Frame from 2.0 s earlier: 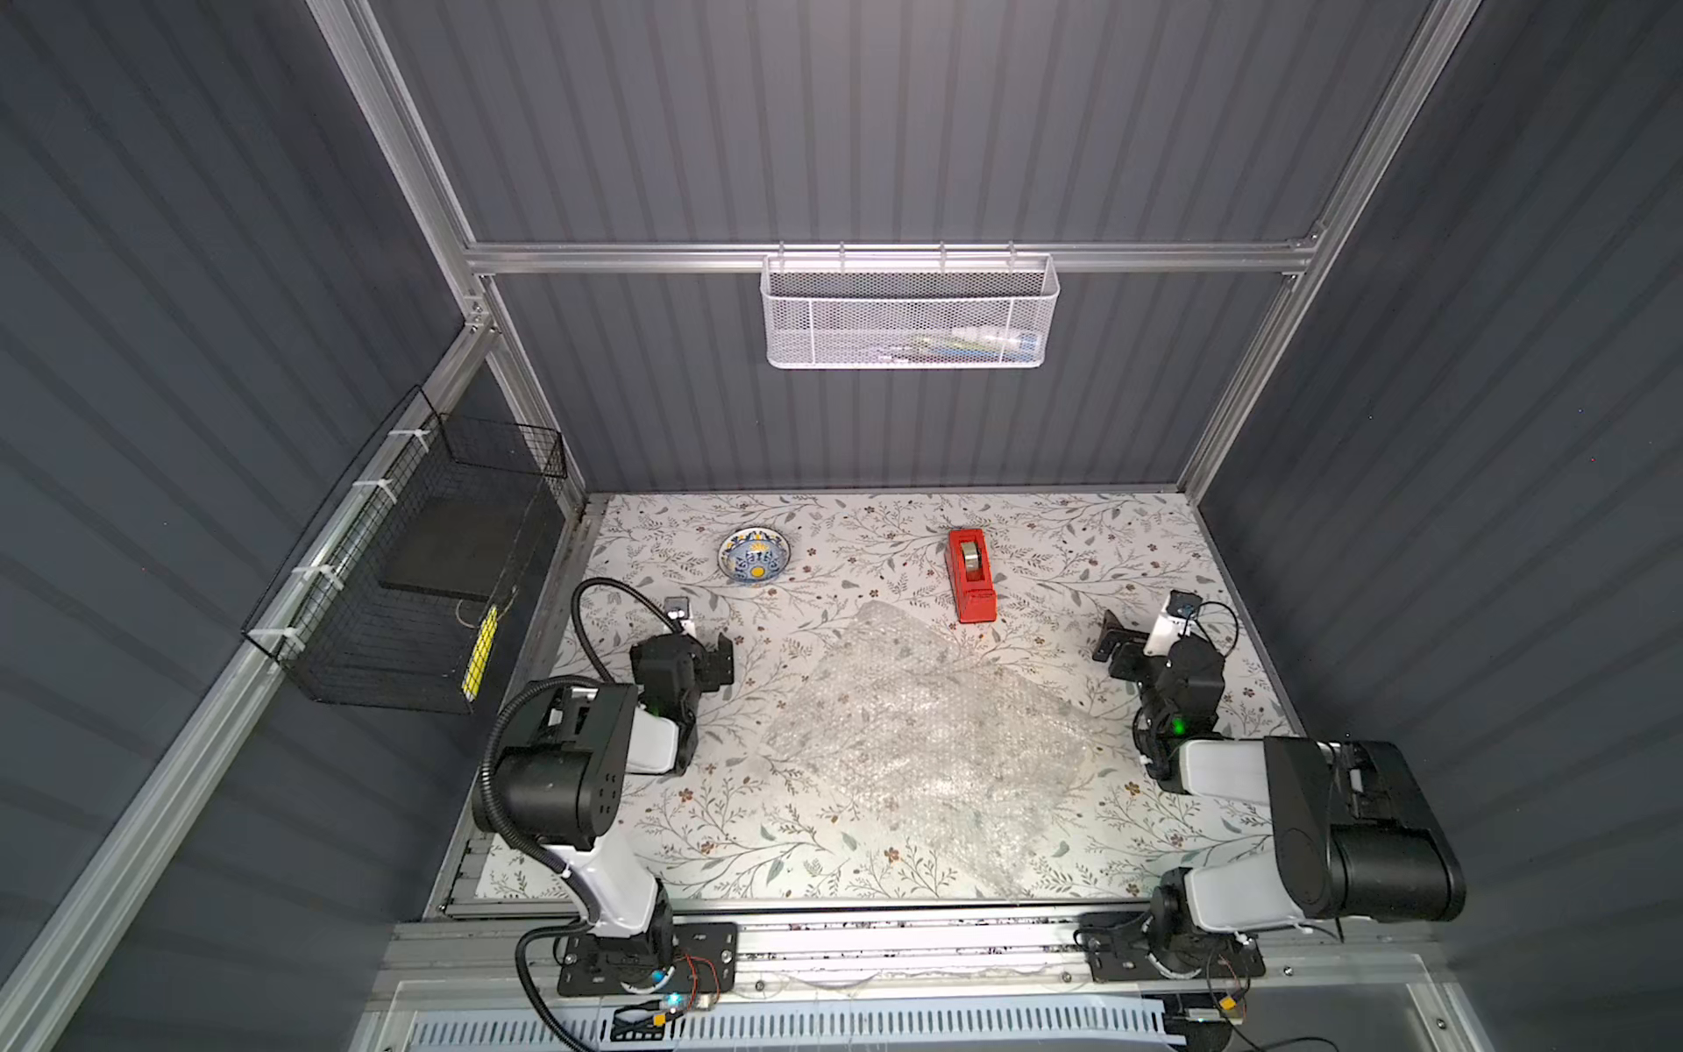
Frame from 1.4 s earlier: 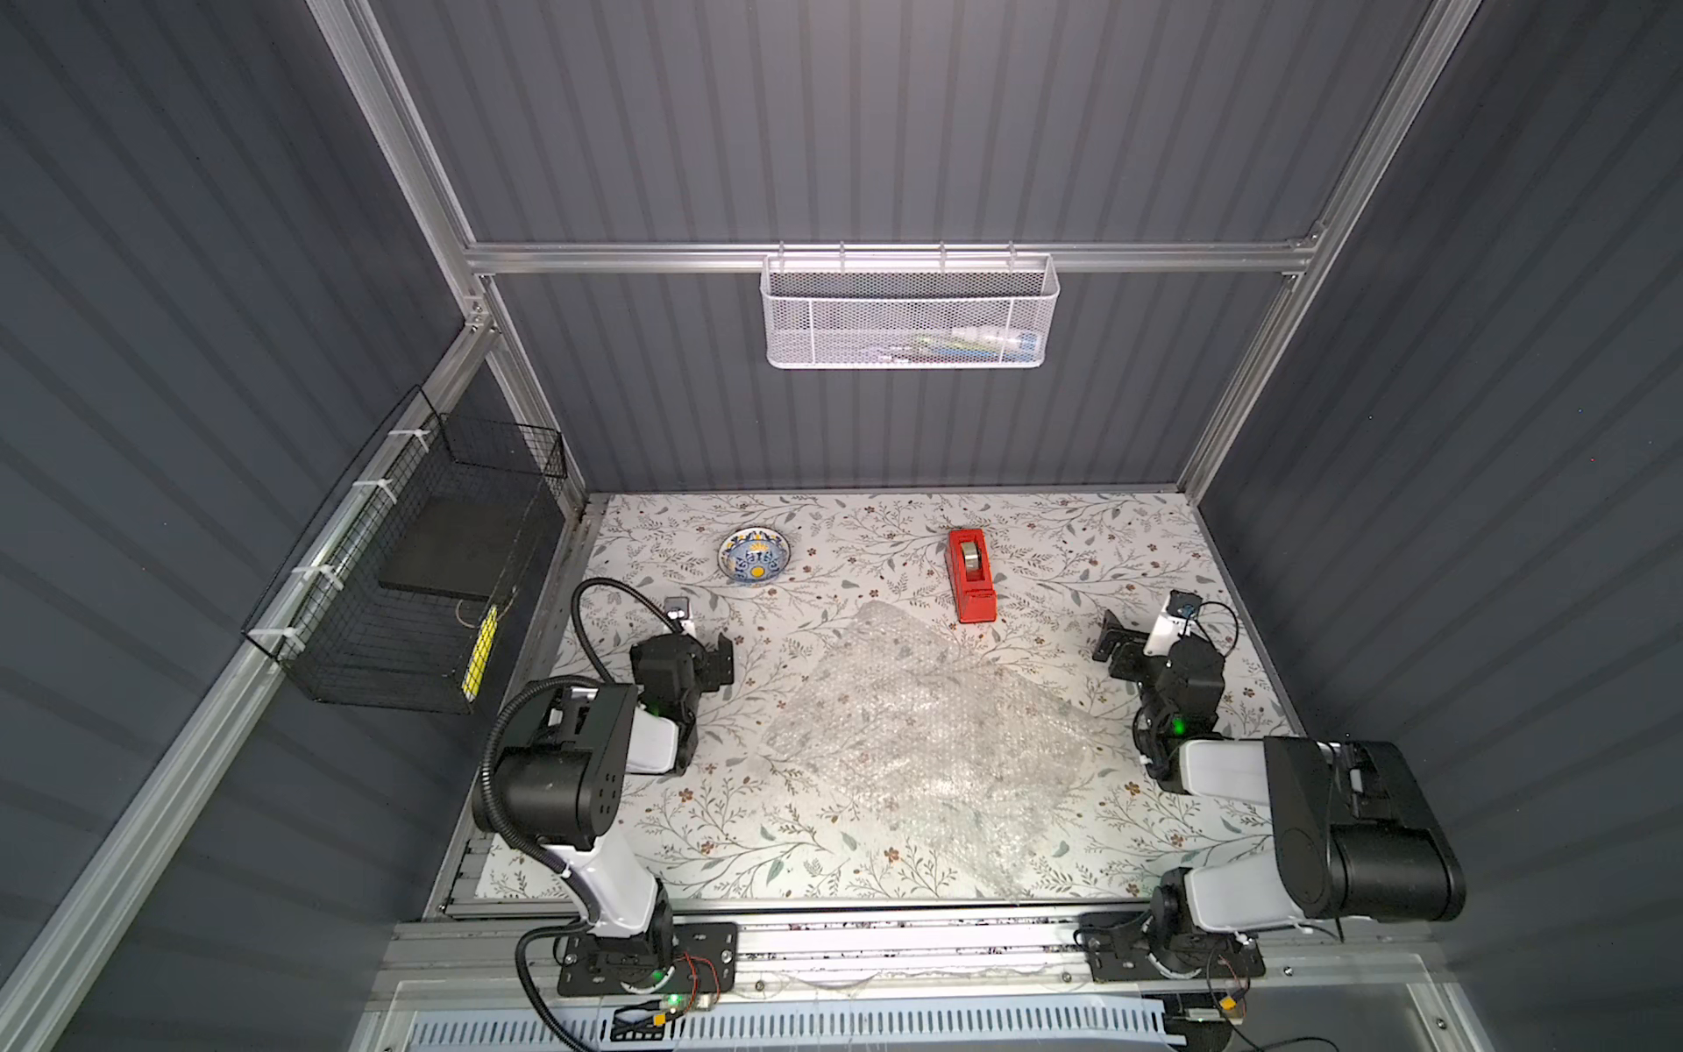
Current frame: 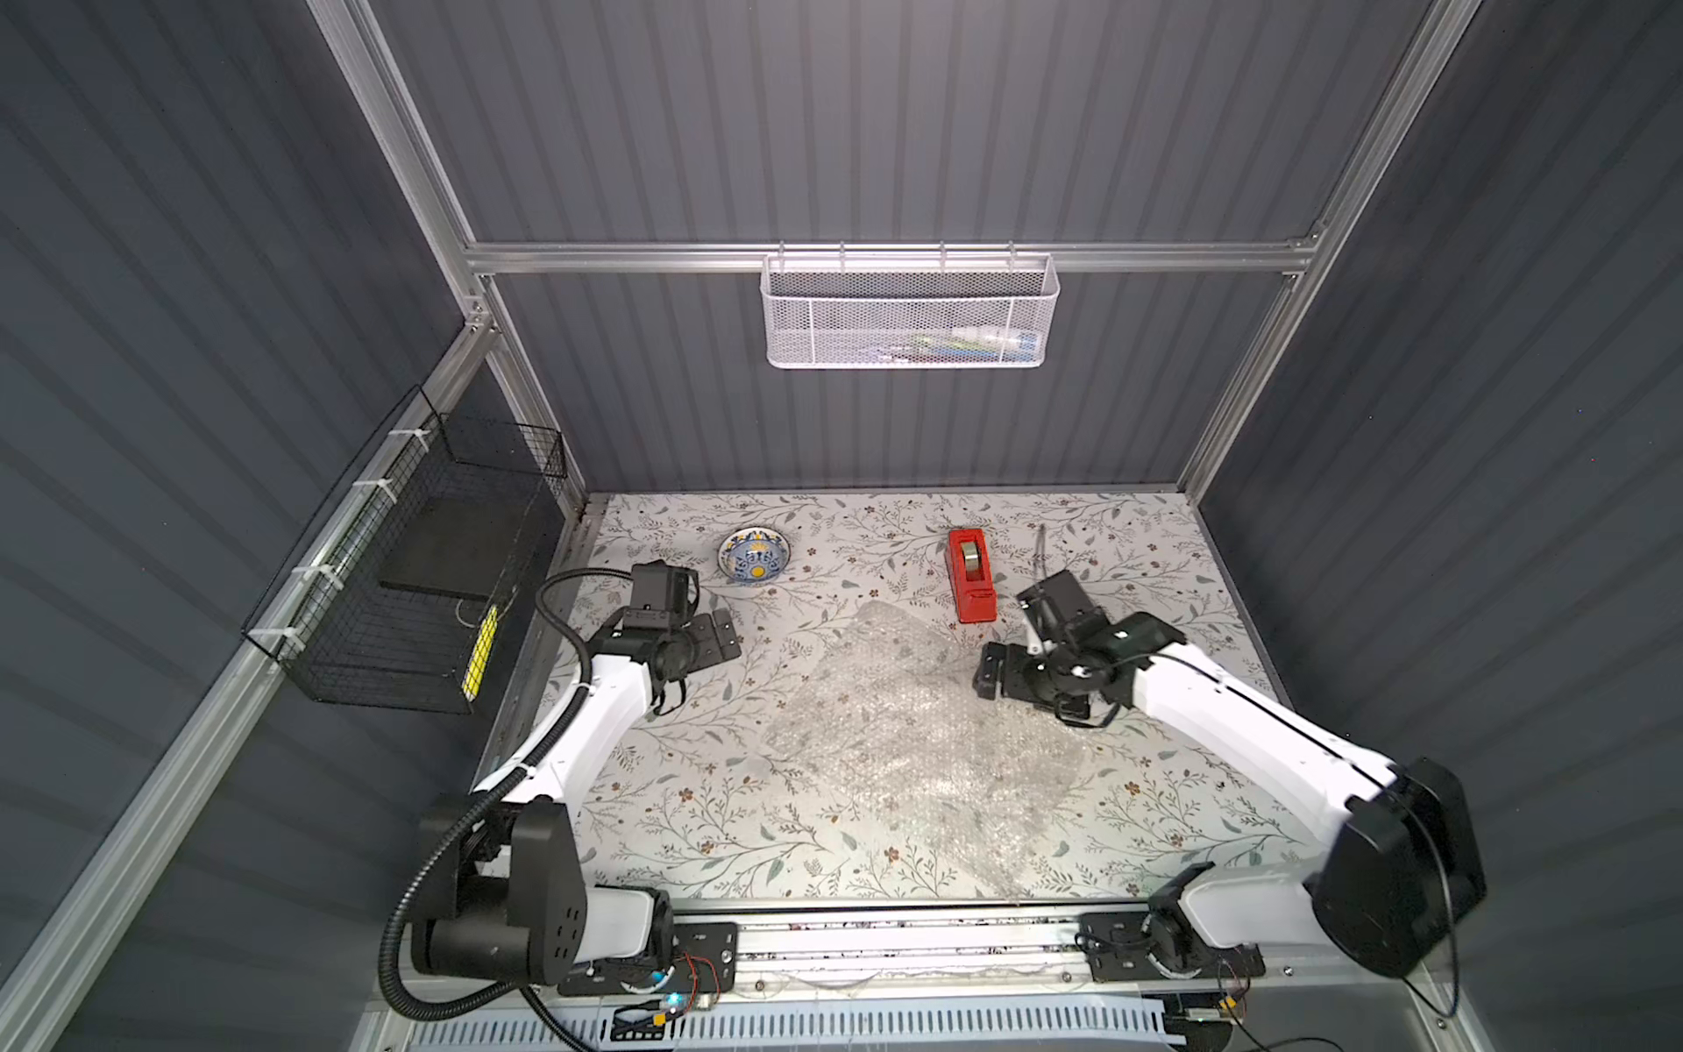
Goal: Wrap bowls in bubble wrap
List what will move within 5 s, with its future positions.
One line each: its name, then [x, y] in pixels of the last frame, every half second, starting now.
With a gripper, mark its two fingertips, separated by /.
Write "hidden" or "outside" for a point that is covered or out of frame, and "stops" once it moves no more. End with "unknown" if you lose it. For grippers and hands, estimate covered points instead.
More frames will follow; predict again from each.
blue and yellow patterned bowl: [755, 552] [755, 552] [755, 552] [755, 552] [755, 552] [755, 552] [754, 556] [792, 607] [883, 708] [892, 735] [897, 732]
left gripper: [728, 613]/[739, 650] [744, 539]/[752, 568] [737, 537]/[747, 563] [734, 534]/[742, 561] [735, 537]/[743, 560] [736, 542]/[743, 560] [734, 548]/[739, 564] [768, 597]/[770, 613] [858, 693]/[858, 709] [869, 722]/[869, 738] [876, 719]/[874, 735]
right gripper: [986, 647]/[978, 694] [871, 644]/[873, 689] [831, 644]/[836, 689] [789, 672]/[797, 714] [762, 708]/[766, 747] [780, 688]/[792, 721] [868, 653]/[882, 686] [1013, 694]/[999, 735] [1041, 746]/[1019, 781] [1028, 772]/[1005, 809] [1007, 786]/[984, 826]

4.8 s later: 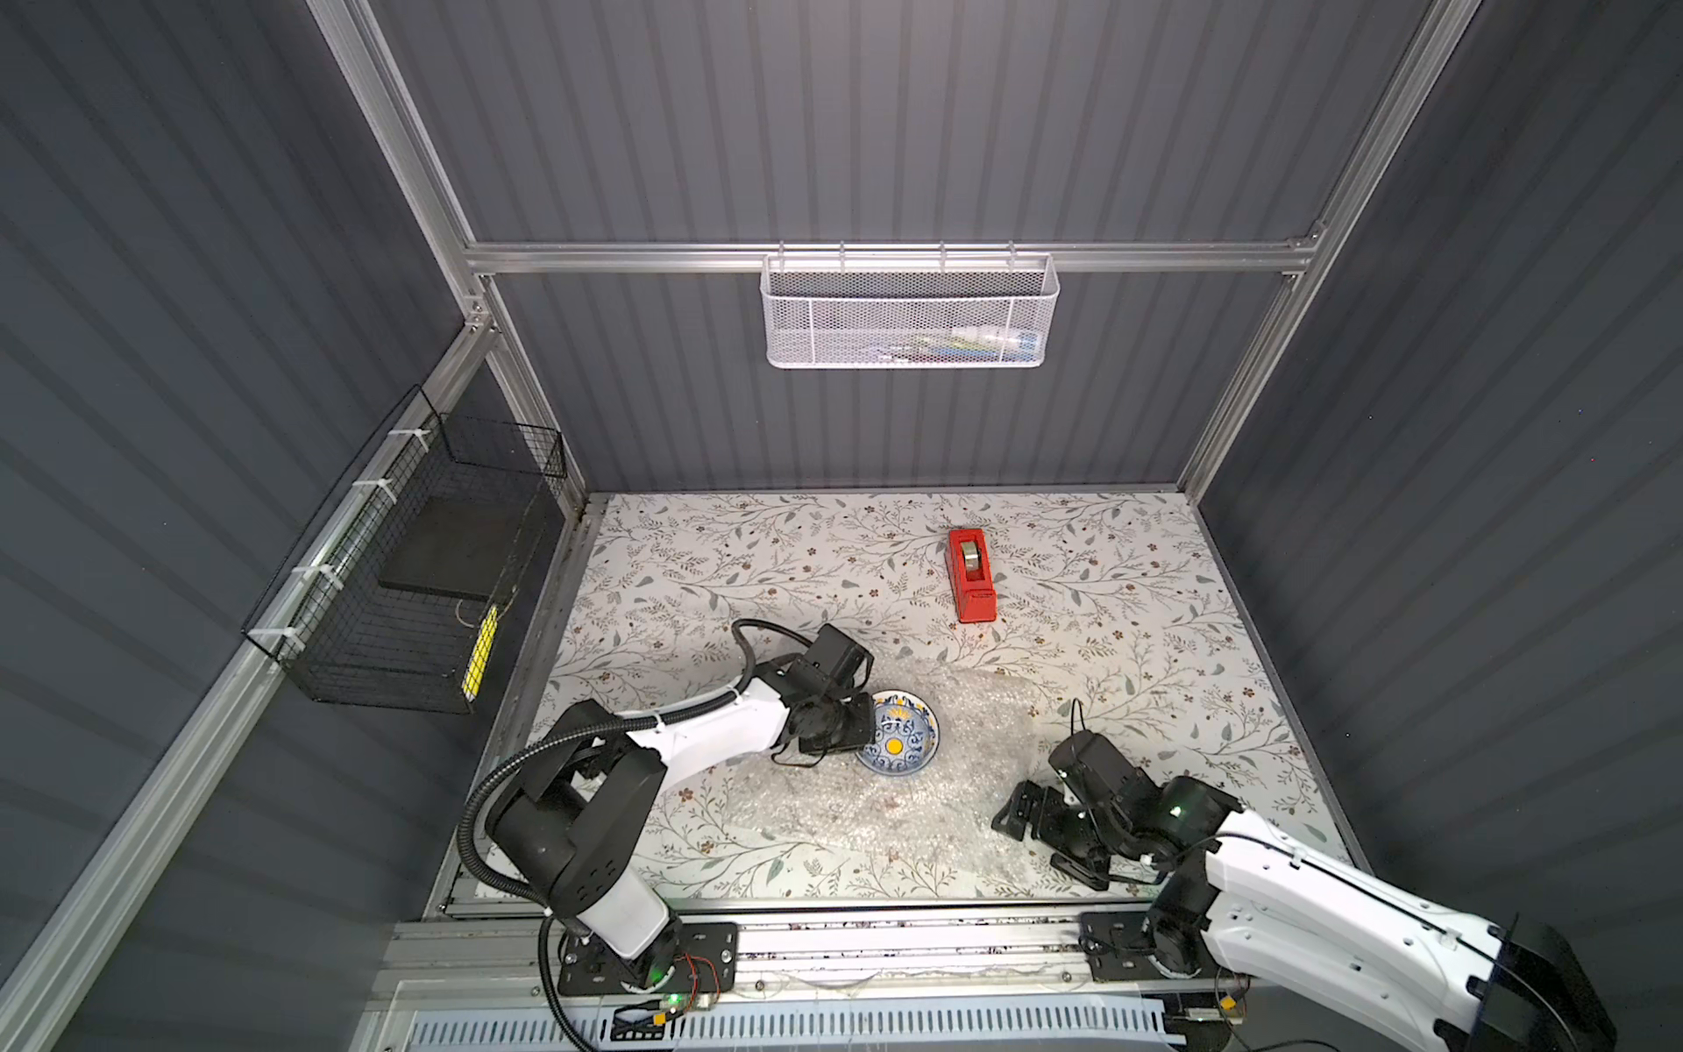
clear bubble wrap sheet: [902, 747] [902, 747] [902, 747] [902, 747] [878, 739] [868, 739] stops
left gripper: [873, 718]/[873, 734] [878, 721]/[876, 736] [878, 723]/[878, 740] [870, 697]/[870, 734] [855, 702]/[855, 744] [865, 728]/[856, 767] [872, 742]/[861, 778] [874, 732]/[869, 770] stops
right gripper: [1018, 786]/[997, 828] [994, 786]/[970, 823] [990, 814]/[978, 831] [989, 818]/[984, 828] [931, 744]/[928, 752] [897, 719]/[901, 728] [873, 702]/[892, 723] [871, 701]/[903, 734] [896, 689]/[926, 722] [921, 709]/[919, 738] [915, 722]/[905, 746]

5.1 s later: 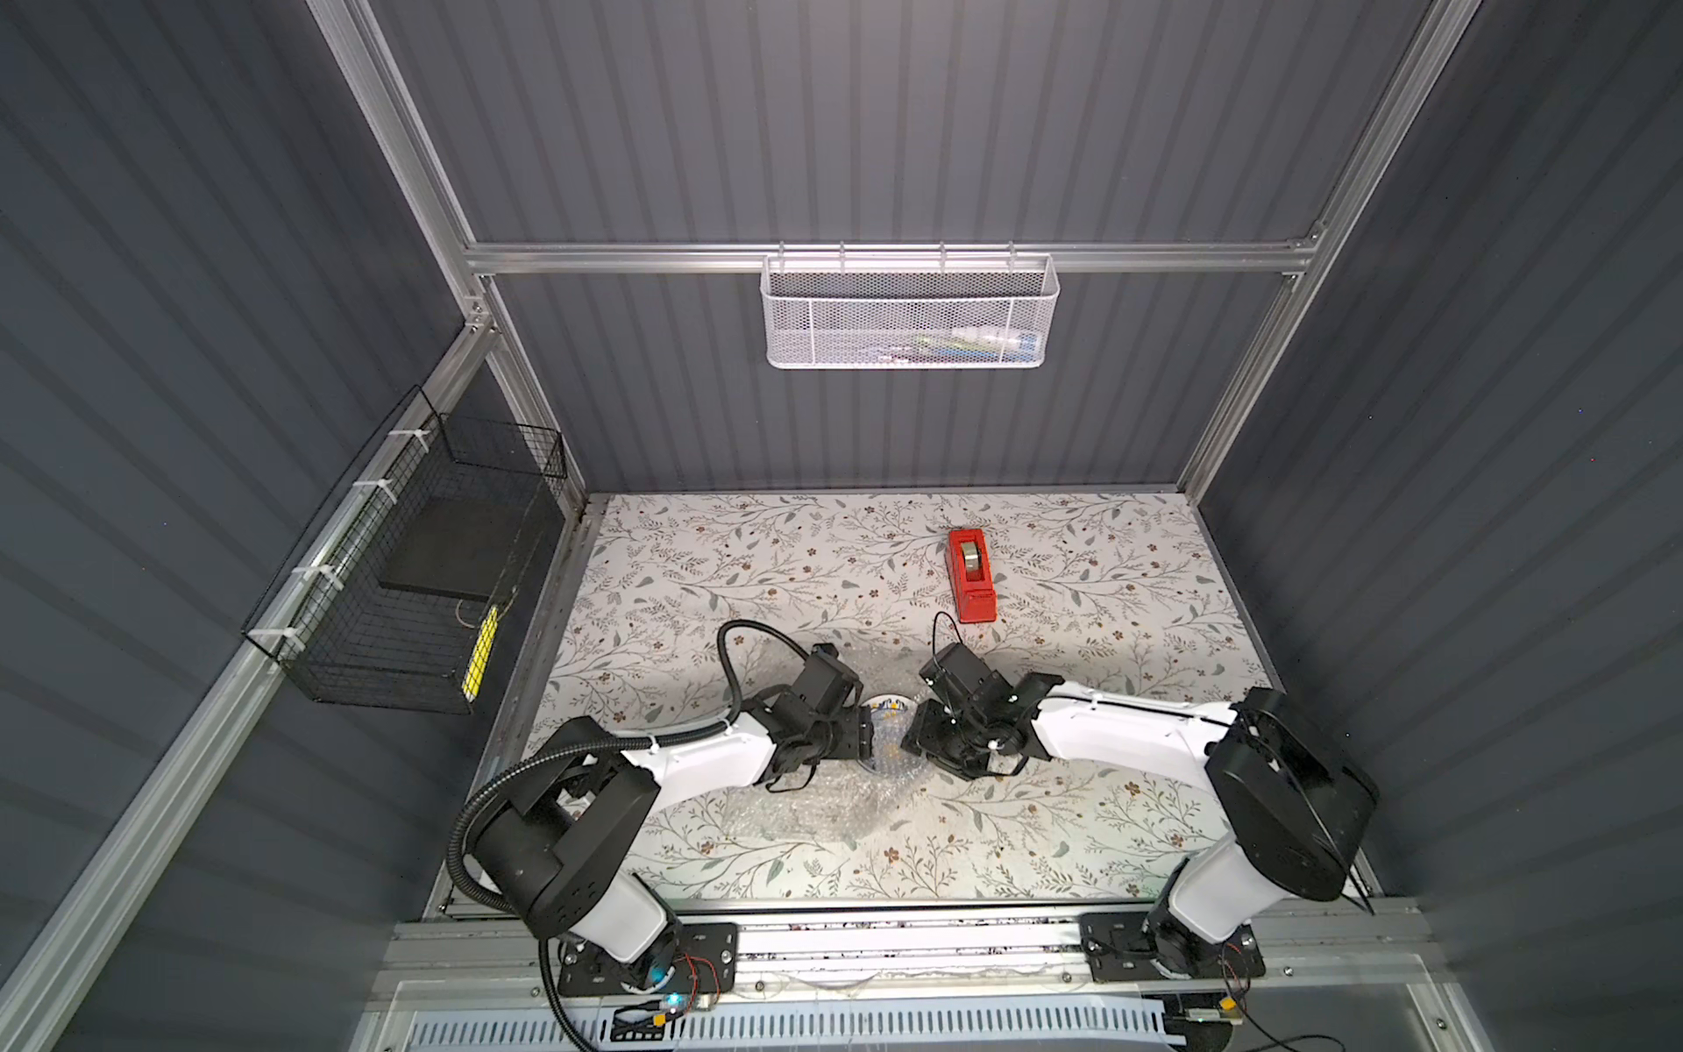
left gripper: [873, 718]/[870, 757] [844, 696]/[843, 737] [782, 641]/[787, 678] [787, 638]/[790, 672] [789, 645]/[790, 671] [806, 657]/[805, 671] [838, 690]/[834, 700] [867, 721]/[861, 732] [873, 738]/[868, 748] [880, 746]/[874, 756] [884, 747]/[878, 757]
right gripper: [913, 723]/[902, 747] [909, 732]/[904, 752] [904, 734]/[902, 752] [903, 734]/[900, 752] [900, 732]/[898, 750] [899, 731]/[897, 750] [898, 733]/[895, 750] [893, 735]/[896, 754] [886, 727]/[921, 762] stops

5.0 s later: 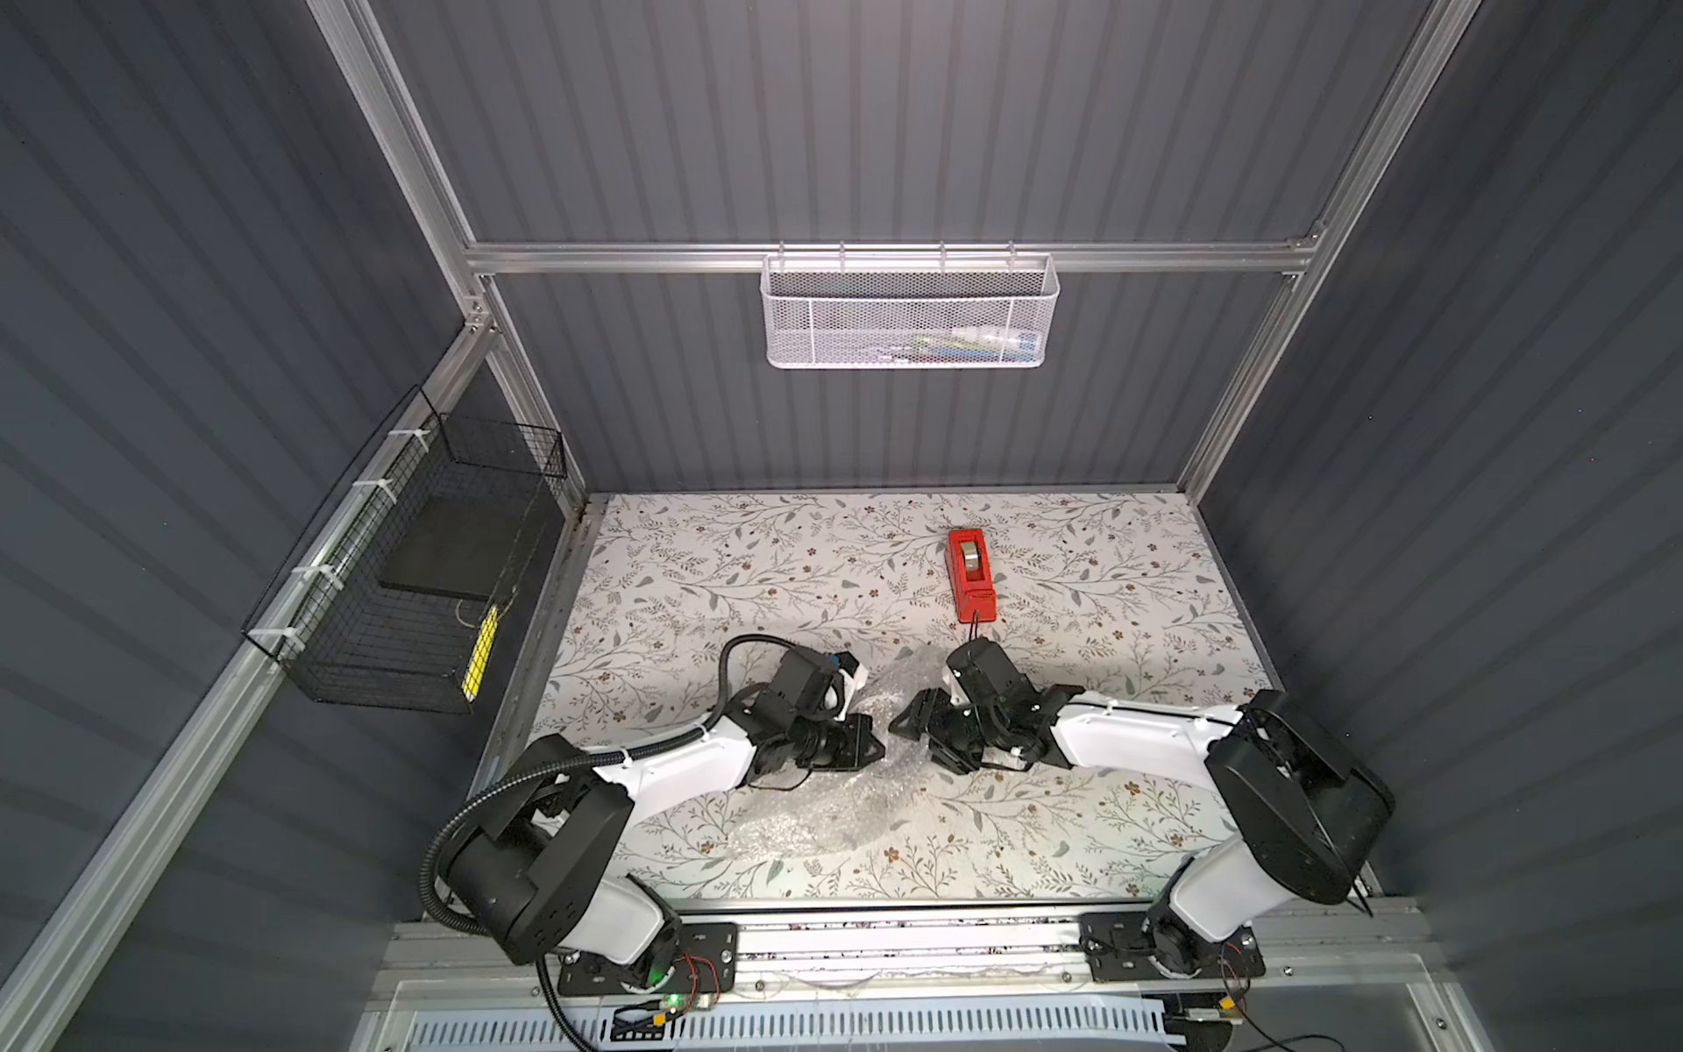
left gripper: [884, 747]/[878, 757] [891, 723]/[880, 746] [880, 708]/[870, 740] stops
right gripper: [889, 726]/[931, 757] [896, 732]/[927, 756] [899, 734]/[924, 753] [899, 734]/[923, 752] [913, 720]/[938, 743] [936, 696]/[964, 727] [959, 672]/[989, 711] [955, 650]/[982, 686] [934, 653]/[948, 673] [908, 686]/[919, 698] [901, 717]/[913, 730]

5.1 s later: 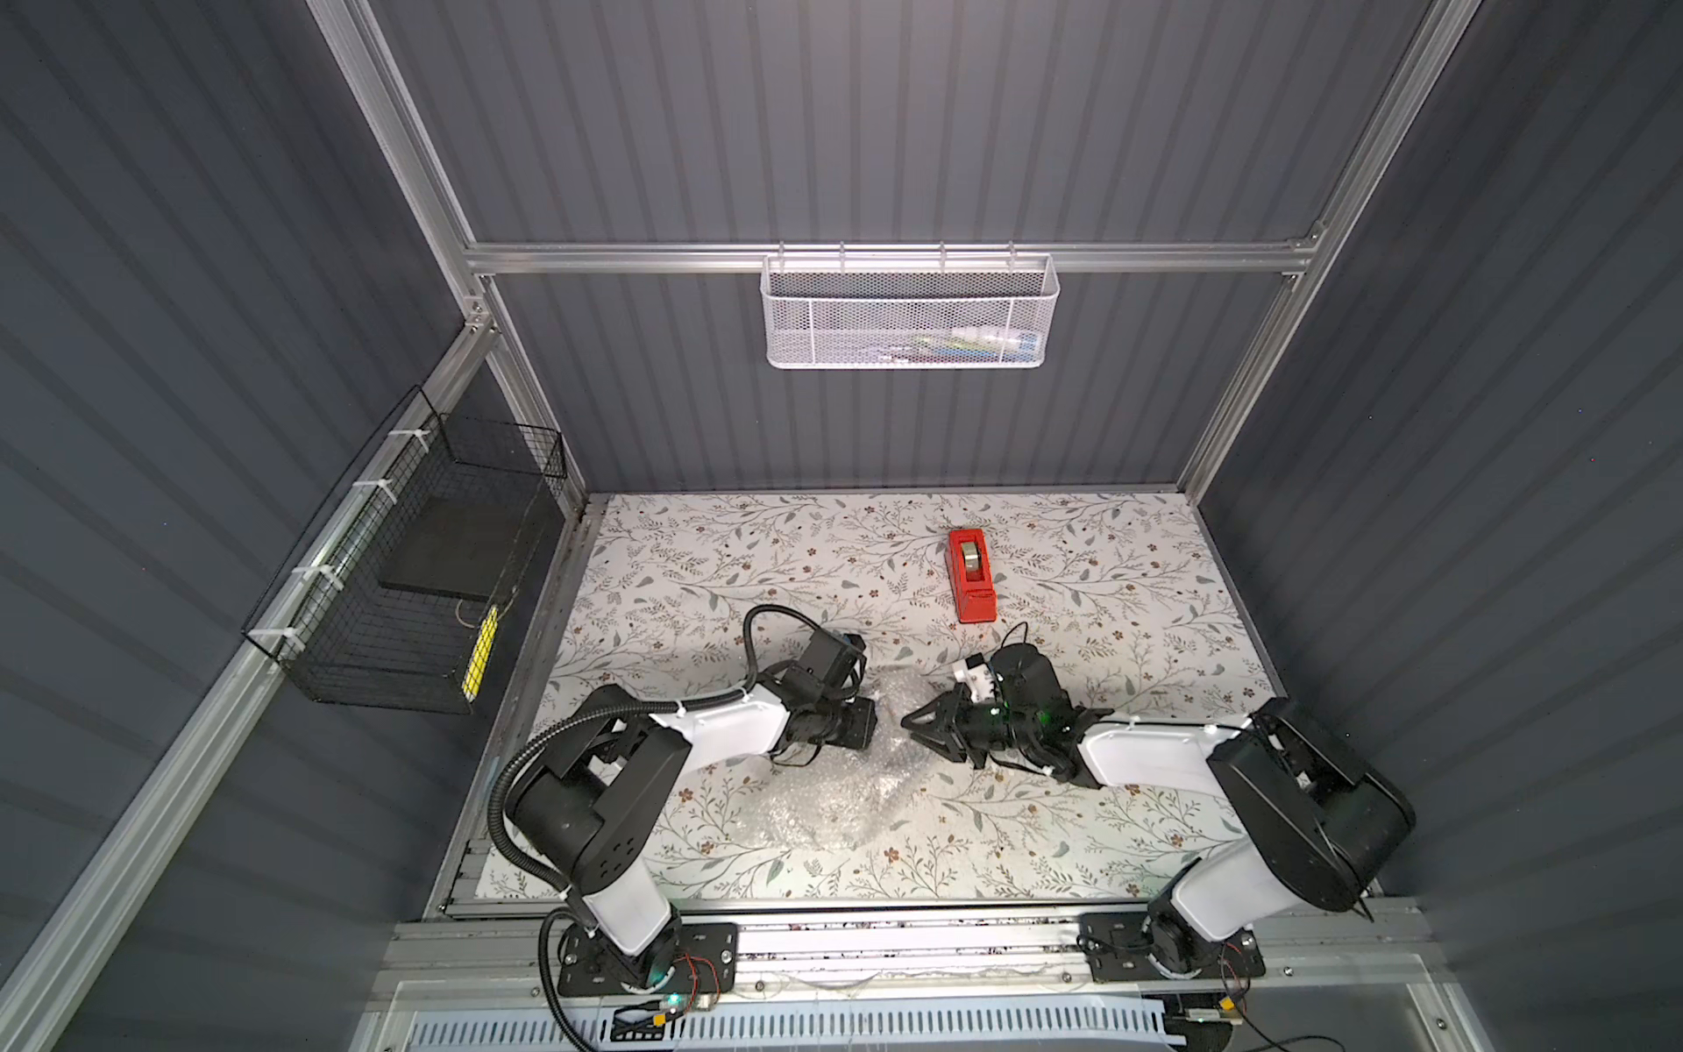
clear bubble wrap sheet: [852, 763] [852, 763] [859, 767] [866, 771] [870, 773] [870, 773] [868, 773] [870, 773] [876, 773] [880, 769] [884, 750]
left gripper: [878, 707]/[870, 742] [876, 707]/[868, 742] [874, 699]/[866, 730] [875, 688]/[866, 717] [882, 676]/[871, 704] [886, 690]/[876, 711] [886, 696]/[876, 715] [884, 701]/[874, 719] [881, 703]/[873, 721] [883, 704]/[875, 721] [868, 686]/[865, 707]

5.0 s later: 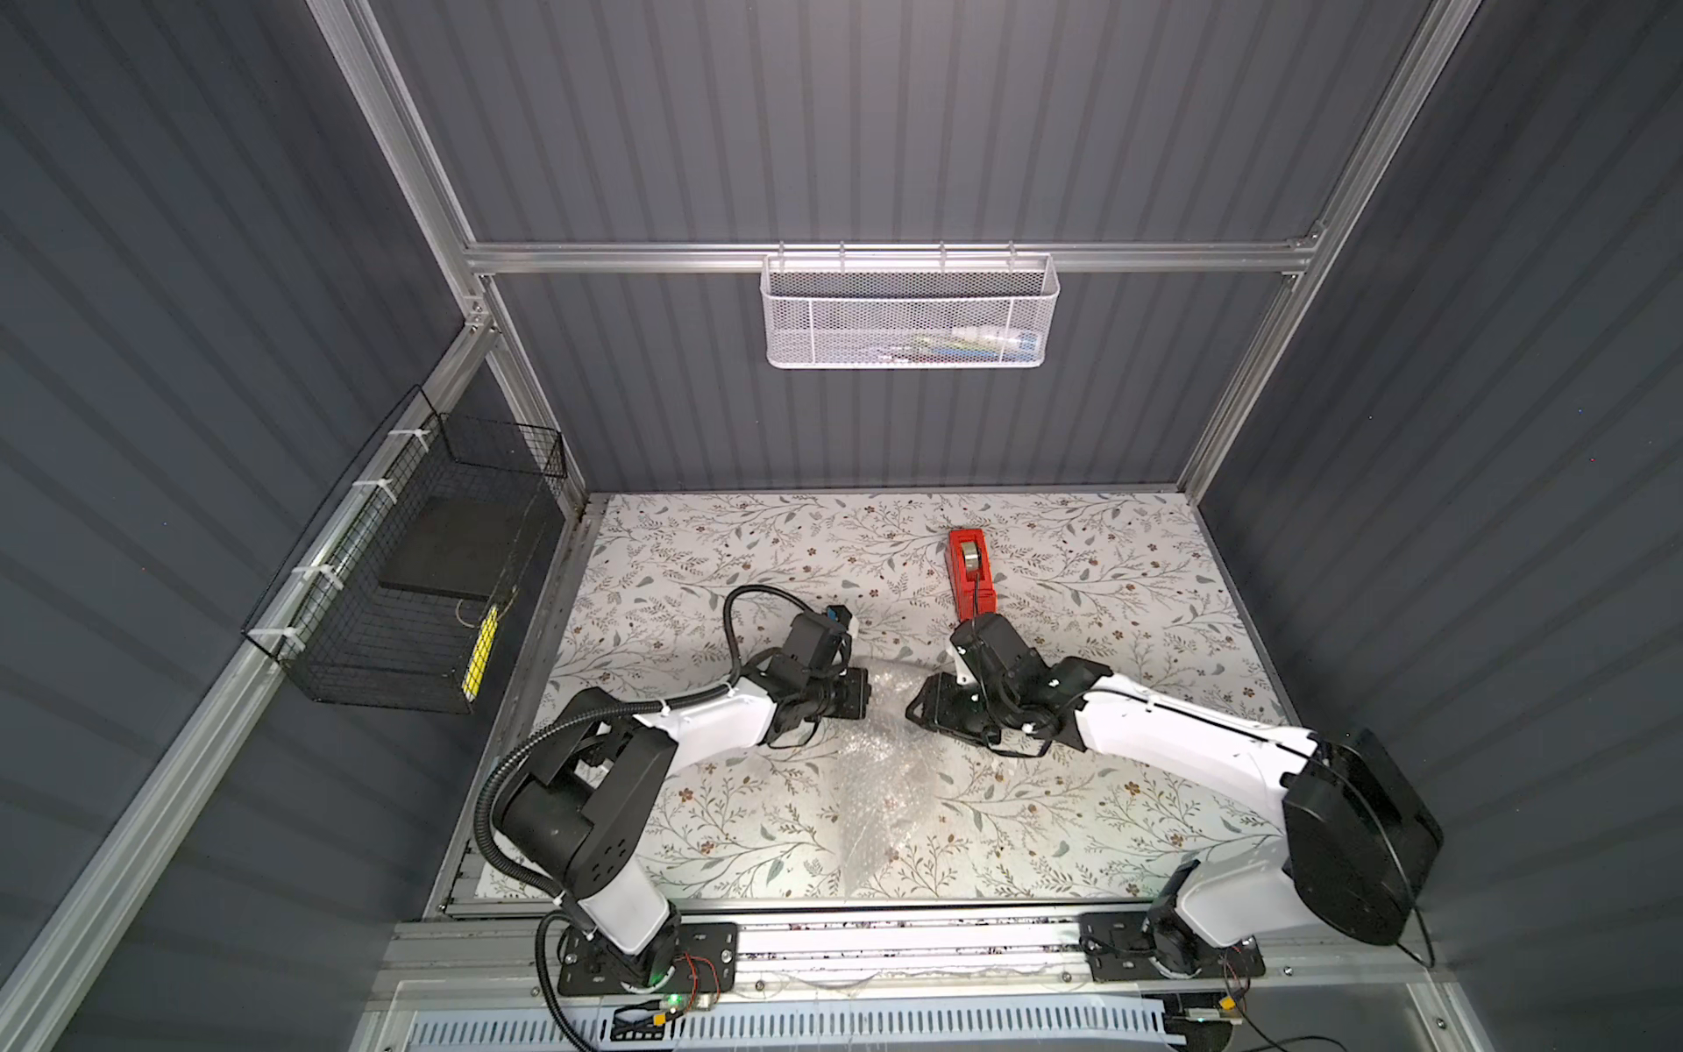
blue and yellow patterned bowl: [886, 707] [851, 667] [850, 654] [847, 653] [841, 654] [838, 657] [846, 664] [863, 677] [871, 685] [865, 684] [857, 681]
clear bubble wrap sheet: [884, 750] [859, 700] [864, 681] [863, 678] [857, 675] [852, 672] [854, 666] [868, 677] [874, 685] [868, 684] [860, 681]
left gripper: [868, 686]/[865, 707] [831, 652]/[834, 672] [829, 641]/[834, 659] [826, 643]/[831, 661] [821, 651]/[825, 670] [820, 661]/[822, 679] [830, 674]/[830, 693] [842, 685]/[842, 703] [848, 690]/[848, 709] [843, 689]/[843, 714] [836, 686]/[836, 718]
right gripper: [907, 710]/[928, 729] [934, 697]/[958, 727] [897, 748]/[920, 782] [889, 743]/[911, 773] [891, 727]/[906, 746] [885, 702]/[896, 712] [863, 651]/[873, 662] [862, 658]/[875, 669] [871, 670]/[884, 683] stops

